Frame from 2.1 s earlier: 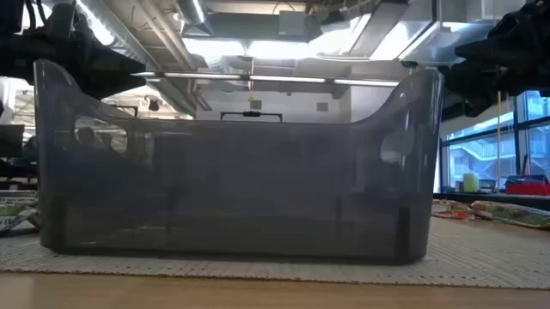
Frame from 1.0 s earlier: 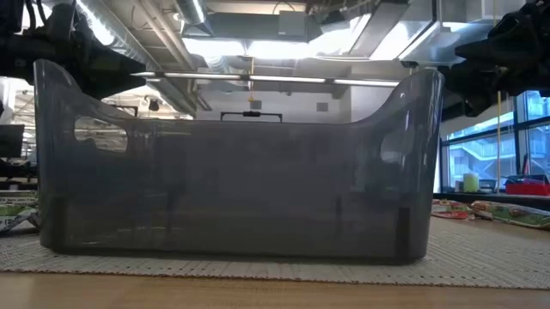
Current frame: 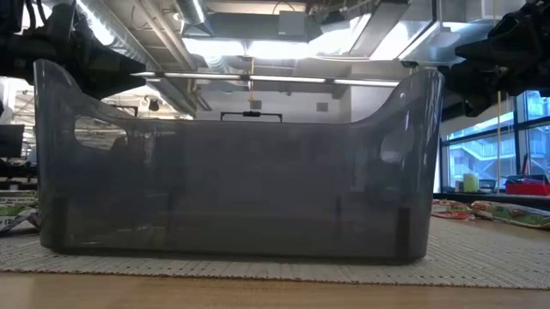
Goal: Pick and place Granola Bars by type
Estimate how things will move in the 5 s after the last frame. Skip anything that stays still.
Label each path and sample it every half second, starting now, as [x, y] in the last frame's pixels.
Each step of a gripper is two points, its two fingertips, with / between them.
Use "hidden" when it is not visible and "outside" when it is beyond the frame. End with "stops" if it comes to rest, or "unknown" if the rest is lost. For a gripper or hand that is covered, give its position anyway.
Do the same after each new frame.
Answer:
robot's right gripper: [456, 53]/[435, 78] [456, 53]/[435, 78] [453, 54]/[434, 78] [446, 8]/[431, 37] [396, 38]/[403, 53] [359, 121]/[369, 130] [344, 163]/[353, 166] [350, 196]/[358, 195] [353, 200]/[357, 198] [354, 201]/[356, 200] [354, 193]/[357, 193]

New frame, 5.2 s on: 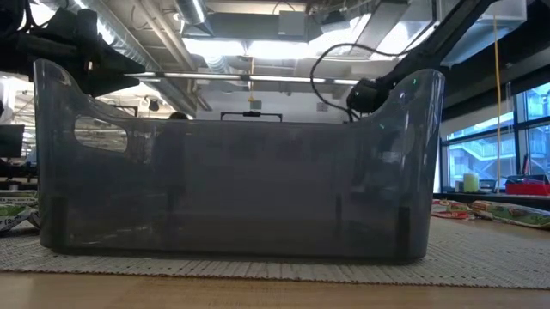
light-wrapped granola bar: hidden [309, 95] [291, 96] hidden hidden hidden hidden hidden hidden hidden hidden
robot's left gripper: [140, 81]/[145, 71] [140, 81]/[145, 71] [140, 81]/[145, 71] [140, 81]/[145, 71] [140, 81]/[145, 71] [140, 81]/[145, 71] [140, 81]/[145, 71] [140, 81]/[145, 71] [140, 82]/[145, 70] [138, 83]/[146, 62] [145, 86]/[157, 78]
robot's right gripper: [352, 183]/[355, 183] [333, 119]/[335, 122] [297, 97]/[300, 103] [283, 140]/[285, 143] [285, 174]/[287, 174] [286, 174]/[287, 175] [285, 174]/[287, 174] [287, 169]/[290, 171] [308, 99]/[309, 109] [344, 104]/[349, 111] [340, 99]/[346, 107]

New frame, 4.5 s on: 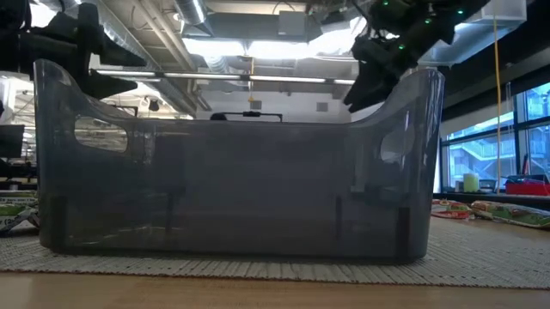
robot's left gripper: [138, 83]/[146, 62] [145, 86]/[157, 78] [111, 158]/[124, 162] [124, 181]/[134, 185] [116, 195]/[124, 199] [118, 195]/[123, 197] [123, 183]/[129, 185] [201, 115]/[204, 109] [246, 77]/[248, 68] [256, 111]/[256, 102] [248, 173]/[248, 171]

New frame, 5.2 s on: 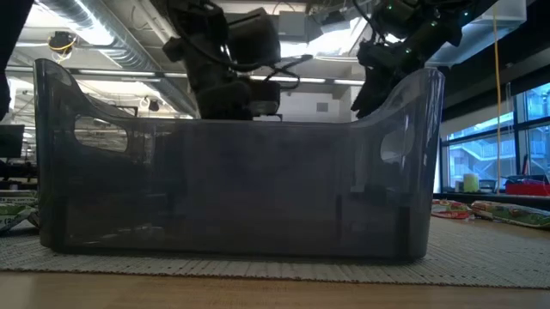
robot's left gripper: [244, 186]/[246, 184] [251, 184]/[253, 182] [253, 183]/[255, 181] [264, 156]/[267, 151] [254, 79]/[255, 67] [236, 60]/[236, 47] [235, 61]/[235, 47] [231, 67]/[230, 54] stops
robot's right gripper: [352, 111]/[357, 118] [371, 122]/[376, 131] [371, 121]/[376, 131] [368, 120]/[377, 131] [382, 99]/[400, 106] [401, 130]/[428, 135] [419, 179]/[454, 177] [421, 199]/[458, 196] [419, 214]/[456, 210] [417, 214]/[455, 211] [410, 211]/[445, 208]

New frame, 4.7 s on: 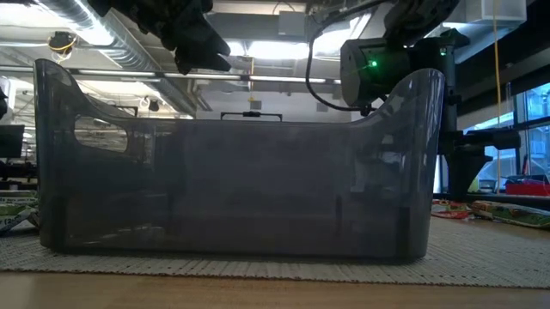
red granola bar: [443, 209] [442, 209] [442, 209] [440, 202] [422, 157] [370, 78] [317, 87] [263, 96] [252, 176] [252, 214] [251, 216]
robot's right gripper: [415, 213]/[451, 210] [407, 211]/[442, 209] [412, 211]/[437, 209] [416, 211]/[434, 209] [416, 165]/[431, 160] [339, 69]/[349, 73] outside [235, 65]/[241, 82] [248, 183]/[253, 185] [245, 177]/[256, 183] outside/[344, 13]

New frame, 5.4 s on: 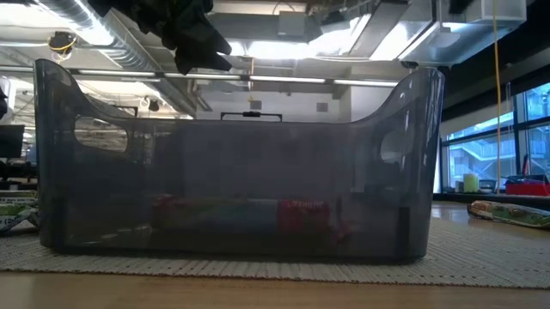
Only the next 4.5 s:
green granola bar: [513, 215] [513, 215] [513, 215] [513, 215] [509, 215] [509, 215] [465, 179] [392, 119] [319, 60] hidden
robot's right gripper: outside/[458, 16] [487, 118]/[517, 123] [493, 198]/[528, 201] [495, 213]/[530, 215] [490, 226]/[525, 230] [504, 230]/[534, 232] [511, 223]/[533, 223] [409, 120]/[425, 128] [300, 43]/[311, 51] [282, 112]/[289, 115]

